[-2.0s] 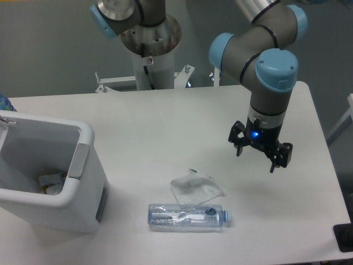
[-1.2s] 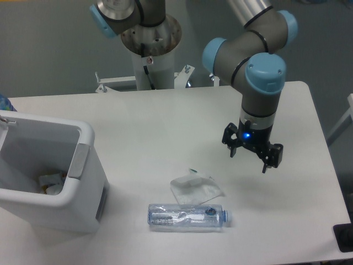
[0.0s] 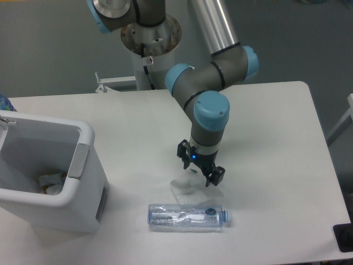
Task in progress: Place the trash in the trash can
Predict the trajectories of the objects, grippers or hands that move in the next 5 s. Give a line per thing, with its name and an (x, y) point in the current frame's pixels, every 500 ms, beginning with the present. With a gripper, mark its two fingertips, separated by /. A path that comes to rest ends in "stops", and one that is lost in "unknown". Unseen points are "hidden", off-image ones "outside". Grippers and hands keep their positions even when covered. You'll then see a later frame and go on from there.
crumpled white plastic wrapper: (195, 188) (197, 189) (201, 189) (208, 186) (193, 177) (151, 166) (109, 155) (63, 146) (65, 166) stops
gripper: (211, 183)/(188, 165) (194, 179)/(194, 179) (197, 178)/(197, 178) (202, 172)/(202, 172) (203, 167)/(203, 167) (167, 158)/(167, 158) (109, 137)/(109, 137) (59, 128)/(56, 126) (61, 134)/(35, 110) (101, 150)/(70, 128) (178, 193)/(145, 172)

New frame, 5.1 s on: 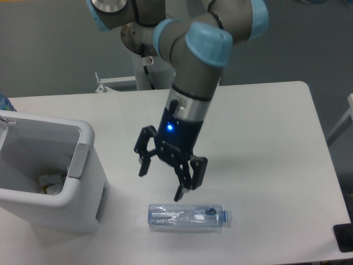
clear plastic bottle: (189, 217) (189, 217) (189, 217) (189, 217) (189, 217) (189, 214) (192, 206) (191, 209) (175, 207) (147, 194) (106, 171)
gripper: (179, 197)/(147, 175) (183, 212)/(157, 189) (176, 221)/(156, 197) (173, 226)/(155, 201) (166, 229)/(149, 204) (167, 230)/(154, 209) (164, 228)/(157, 218) (170, 240)/(161, 230) (161, 235)/(148, 226) (138, 216)/(122, 205) (96, 181)/(80, 165)

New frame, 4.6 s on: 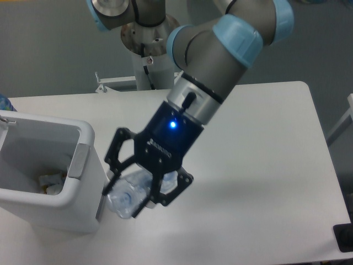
clear plastic bottle: (141, 190) (96, 166) (52, 141) (25, 135) (16, 146) (33, 172) (35, 161) stops
gripper: (130, 211)/(113, 199) (85, 167)/(69, 151) (8, 124)/outside outside outside outside (11, 172)/outside (149, 190)/(113, 152) (239, 215)/(200, 193) (282, 195)/(245, 184) (271, 183)/(238, 170)

